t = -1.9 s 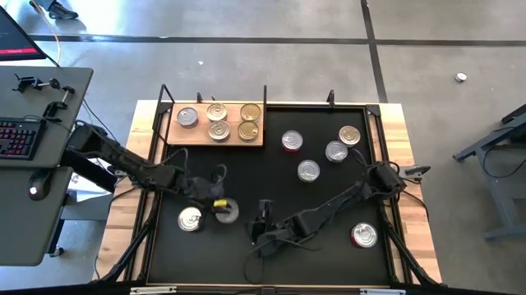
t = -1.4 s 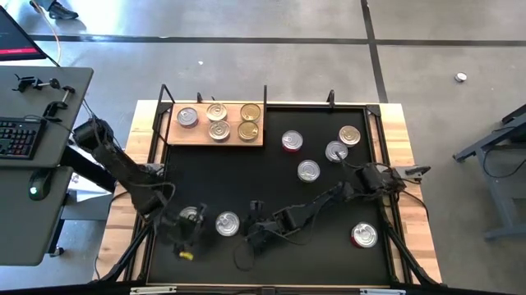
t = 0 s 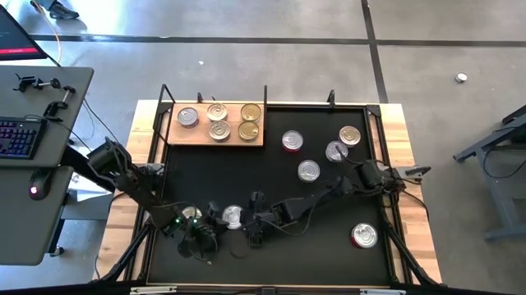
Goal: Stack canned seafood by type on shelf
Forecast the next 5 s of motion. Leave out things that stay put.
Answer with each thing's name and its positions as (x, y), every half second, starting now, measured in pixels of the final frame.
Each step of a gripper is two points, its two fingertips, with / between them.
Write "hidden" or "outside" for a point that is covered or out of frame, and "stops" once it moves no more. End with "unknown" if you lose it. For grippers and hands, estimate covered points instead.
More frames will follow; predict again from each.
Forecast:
red-labelled silver can: (233, 217) (235, 218) (234, 214) (231, 209) (228, 203) (225, 200) (223, 197) (222, 196) (223, 198) (226, 200) (228, 202)
left gripper: (226, 221)/(229, 226) (226, 222)/(230, 228) (224, 219)/(228, 225) (220, 215)/(225, 220) (217, 211)/(222, 216) (214, 208)/(222, 217) (212, 206)/(222, 218) (214, 199)/(225, 214) (215, 197)/(228, 212) (215, 200)/(228, 214) (217, 203)/(230, 215)
right gripper: (241, 221)/(242, 212) (243, 224)/(246, 215) (245, 225)/(247, 217) (245, 224)/(247, 217) (244, 222)/(246, 217) (238, 219)/(241, 212) (232, 215)/(236, 206) (229, 208)/(231, 195) (229, 208)/(232, 192) (230, 211)/(234, 194) (231, 213)/(236, 196)

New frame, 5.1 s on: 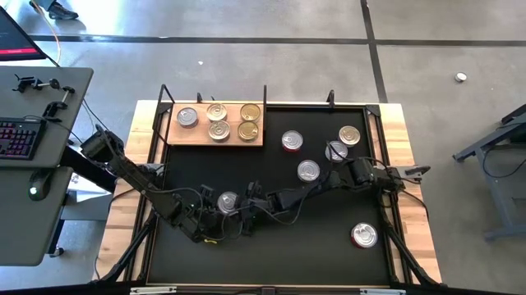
red-labelled silver can: (228, 202) (228, 202) (230, 203) (235, 203) (238, 203) (238, 204) (239, 199) (243, 191) (246, 189) (247, 190) (219, 163)
left gripper: (217, 204)/(230, 216) (217, 203)/(230, 216) (219, 206)/(229, 217) (224, 206)/(232, 216) (229, 203)/(235, 213) (232, 202)/(240, 212) (232, 200)/(244, 211) (233, 194)/(249, 206) (239, 182)/(251, 197) (242, 181)/(251, 199) (212, 156)/(227, 170)
right gripper: (232, 213)/(237, 196) (232, 213)/(237, 195) (233, 214)/(238, 195) (234, 214)/(238, 193) (235, 214)/(239, 193) (237, 215)/(241, 196) (238, 217)/(243, 199) (245, 220)/(251, 201) (266, 225)/(271, 206) (270, 229)/(273, 212) (270, 229)/(274, 213)

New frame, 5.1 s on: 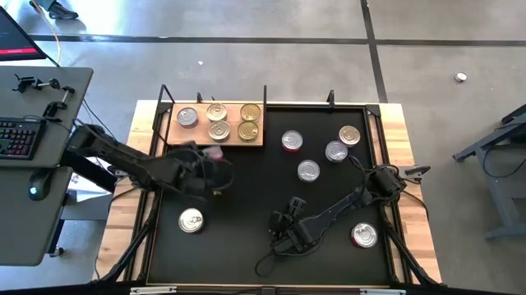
red-labelled silver can: (212, 156) (196, 134) (192, 134) hidden hidden (187, 132) stops
green-labelled silver can: (308, 171) (308, 171) (308, 171) (308, 171) (308, 171) (308, 171) (292, 179) (277, 187) (258, 197) (240, 208) (242, 207)
left gripper: (205, 150)/(221, 162) (187, 127)/(203, 142) (183, 127)/(199, 141) (179, 126)/(197, 140) (175, 128)/(199, 138) (196, 153)/(214, 167) (209, 170)/(220, 186) (222, 187)/(227, 204) (230, 202)/(230, 221) (225, 207)/(225, 228) (233, 208)/(235, 222)
right gripper: (270, 229)/(274, 213) (270, 230)/(274, 213) (270, 230)/(274, 214) (272, 232)/(275, 216) (277, 242)/(281, 225) (293, 230)/(298, 212) (284, 221)/(284, 202) (275, 212)/(270, 192) (261, 208)/(253, 187) (245, 221)/(244, 201) (255, 226)/(259, 209)

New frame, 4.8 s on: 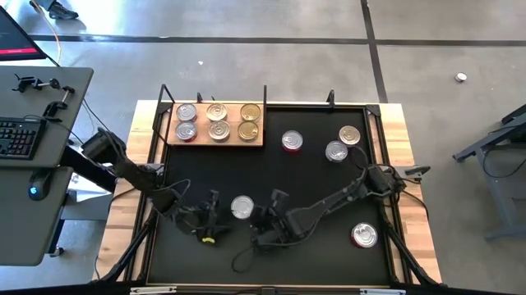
green-labelled silver can: (242, 207) (243, 206) (244, 205) (244, 203) (245, 201) (244, 202) (245, 200) (246, 194) (247, 188) stops
left gripper: (230, 209)/(232, 227) (238, 207)/(240, 216) (238, 208)/(240, 215) (237, 208)/(240, 214) (237, 209)/(240, 213) (235, 210)/(239, 214) (236, 207)/(240, 211) (239, 208)/(243, 213) (242, 203)/(245, 209) (244, 197)/(247, 206) (239, 195)/(245, 209)
right gripper: (251, 225)/(254, 207) (262, 227)/(266, 211) (261, 227)/(265, 211) (260, 227)/(265, 211) (259, 227)/(264, 211) (251, 224)/(254, 216) (242, 216)/(246, 209) (243, 207)/(247, 200) (255, 214)/(259, 204) (265, 223)/(269, 209) (261, 222)/(264, 205)

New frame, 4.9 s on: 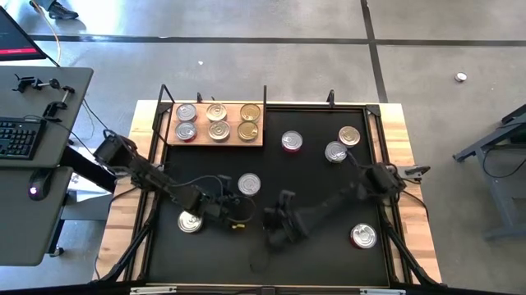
green-labelled silver can: (249, 184) (248, 188) (245, 200) (241, 215) (239, 214) (236, 209) (231, 198) (228, 189) (228, 188) (228, 188) (229, 161)
left gripper: (239, 197)/(245, 210) (239, 188)/(244, 207) (236, 193)/(240, 213) (228, 209)/(229, 226) (221, 211)/(221, 223) (218, 210)/(219, 216) (217, 207)/(219, 213) (219, 201)/(221, 206) (215, 201)/(218, 206) (206, 202)/(208, 207) (207, 202)/(209, 206)
right gripper: (263, 225)/(265, 208) (254, 210)/(256, 190) (247, 211)/(250, 189) (243, 225)/(248, 204) (241, 233)/(247, 211) (241, 244)/(249, 220) (235, 224)/(243, 205) (225, 202)/(239, 187) (224, 195)/(235, 184) (225, 195)/(235, 183) (226, 168)/(235, 155)

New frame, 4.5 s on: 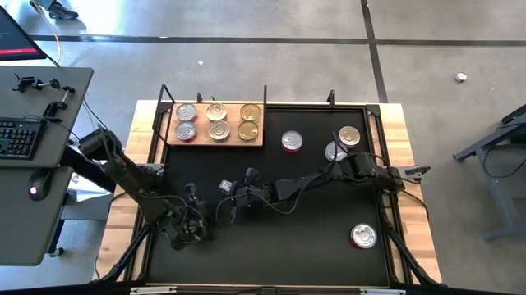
green-labelled silver can: (228, 188) (229, 161) (230, 133) (232, 112) (239, 112) (246, 112) stops
right gripper: (225, 195)/(235, 183) (226, 168)/(235, 155) (227, 142)/(234, 127) (229, 121)/(236, 104) (235, 121)/(242, 104) (242, 121)/(249, 103) (238, 132)/(245, 113) (230, 145)/(239, 126) (223, 159)/(234, 138) (245, 195)/(251, 174) (286, 196)/(293, 176)

